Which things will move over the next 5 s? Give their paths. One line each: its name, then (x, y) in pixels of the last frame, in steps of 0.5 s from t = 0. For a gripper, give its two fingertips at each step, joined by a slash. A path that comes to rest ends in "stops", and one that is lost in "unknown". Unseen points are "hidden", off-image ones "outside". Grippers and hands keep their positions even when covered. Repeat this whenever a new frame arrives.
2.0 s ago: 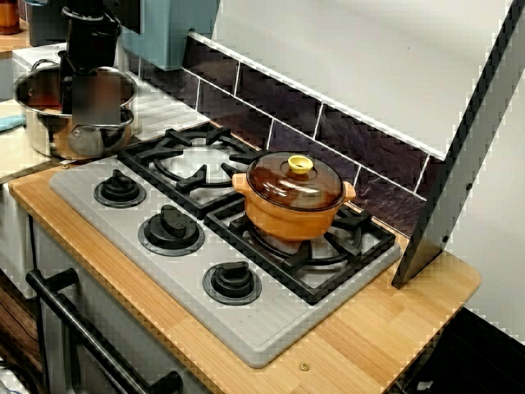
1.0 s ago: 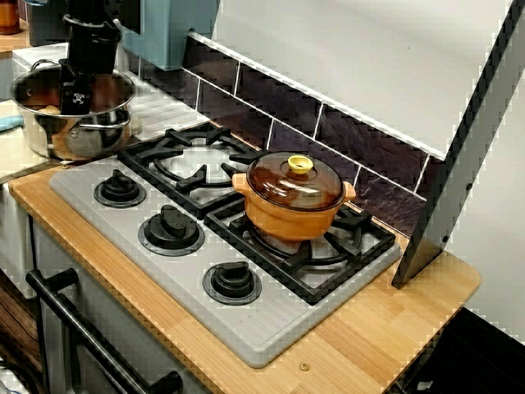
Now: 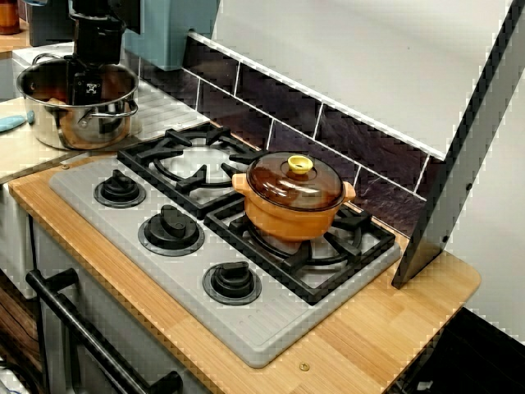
red chili pepper: hidden hidden hidden hidden hidden hidden hidden hidden (63, 105) (59, 96) (60, 86)
steel pot: (79, 103) (78, 103) (72, 104) (62, 105) (58, 105) (56, 106) (55, 108) (53, 109) (49, 110) (49, 108) (51, 107)
toy chicken drumstick: (57, 106) (56, 106) (49, 104) (36, 102) (25, 103) (25, 101) (24, 99) (20, 97) (14, 93) (14, 94) (17, 98)
blue-handled utensil: (16, 121) (16, 121) (13, 122) (7, 123) (4, 122) (2, 122) (2, 123) (1, 125) hidden hidden hidden
black robot gripper: (86, 120)/(91, 107) (84, 121)/(89, 108) (75, 123)/(81, 109) (61, 125)/(70, 112) (52, 127)/(66, 116) (48, 131)/(65, 121) (46, 132)/(63, 122) (45, 133)/(61, 123) (43, 124)/(53, 115) (43, 110)/(50, 102) (48, 101)/(53, 92)

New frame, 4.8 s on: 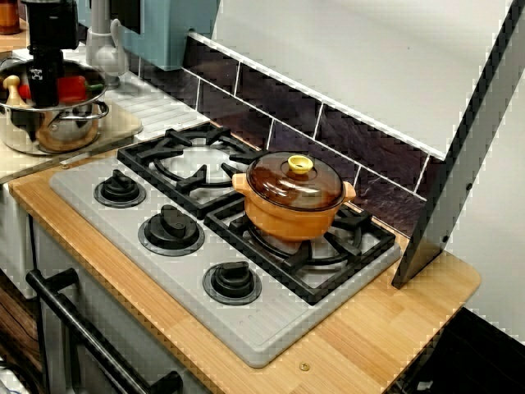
red chili pepper: (58, 89) (63, 82) (65, 77) (73, 61) (85, 43) (99, 25) (108, 6) (121, 1) (133, 0) (149, 0) (157, 5)
toy chicken drumstick: (16, 98) (18, 98) (19, 99) (25, 110) hidden hidden hidden hidden hidden hidden hidden
black robot gripper: (45, 105)/(51, 96) (51, 95)/(57, 86) (53, 89)/(59, 80) (60, 73)/(66, 64) (73, 57)/(79, 48) (88, 42)/(93, 33) (96, 20)/(101, 12) (106, 10)/(110, 3) (115, 5)/(120, 0) (131, 7)/(136, 1) (139, 16)/(145, 7)

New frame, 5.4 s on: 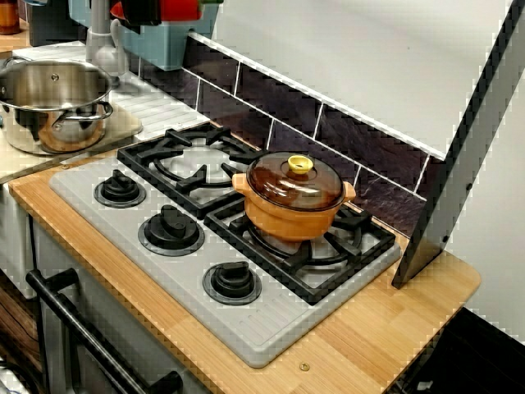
red chili pepper: (162, 9) (168, 29) (177, 54) (191, 88) (199, 102) (204, 113) (210, 128) (215, 136) (212, 143) (210, 145) (208, 146)
black robot gripper: (143, 24)/(149, 14) (148, 47)/(156, 36) (158, 75)/(167, 63) (174, 110)/(183, 97) (185, 122)/(193, 108) (192, 131)/(200, 118) (199, 147)/(206, 134) (204, 155)/(211, 142) (199, 162)/(207, 148) (197, 163)/(206, 148) (195, 164)/(205, 148)

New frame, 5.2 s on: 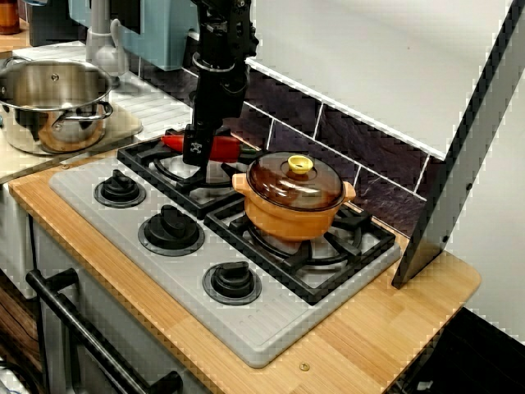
black robot gripper: (194, 164)/(204, 149) (194, 160)/(205, 140) (191, 148)/(201, 128) (187, 128)/(197, 109) (184, 131)/(195, 111) (181, 139)/(192, 118) (178, 148)/(189, 126) (205, 153)/(215, 131) (233, 159)/(240, 136) (257, 164)/(263, 141) (269, 166)/(275, 143)

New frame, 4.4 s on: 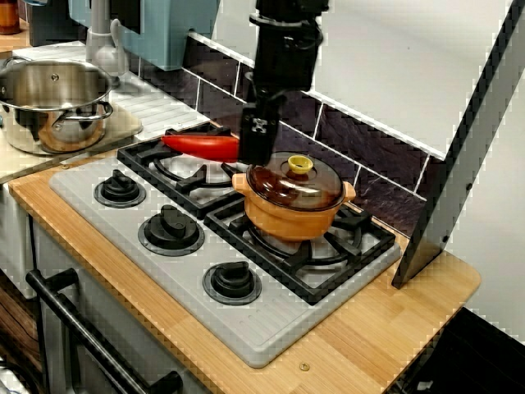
glass lid with yellow knob: (295, 181) (295, 181) (295, 181) (295, 181) (295, 181) (296, 181) (298, 181) (298, 182) (298, 181) (284, 162) (272, 143)
orange pot: (293, 201) (293, 201) (293, 201) (293, 201) (293, 201) (293, 201) (295, 202) (296, 202) (295, 202) (285, 198) (278, 196)
black robot gripper: (254, 163)/(261, 140) (267, 165)/(272, 142) (279, 167)/(284, 144) (289, 174)/(294, 151) (291, 180)/(296, 157) (293, 184)/(298, 161) (299, 184)/(303, 162) (299, 180)/(303, 164) (296, 176)/(300, 163) (281, 156)/(286, 144) (268, 137)/(273, 125)

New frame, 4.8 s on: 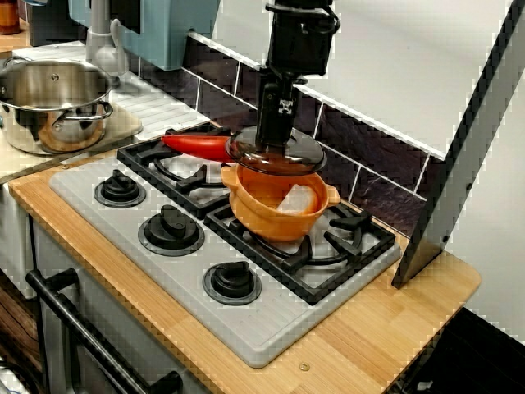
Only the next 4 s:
glass lid with yellow knob: (276, 151) (265, 132) (254, 113) (238, 100) (221, 82) (211, 63) (196, 44) (173, 26) (150, 7)
black robot gripper: (272, 144)/(277, 132) (261, 125)/(266, 113) (249, 106)/(255, 94) (233, 90)/(239, 79) (214, 71)/(221, 61) (203, 52)/(210, 42) (197, 41)/(203, 31) outside outside

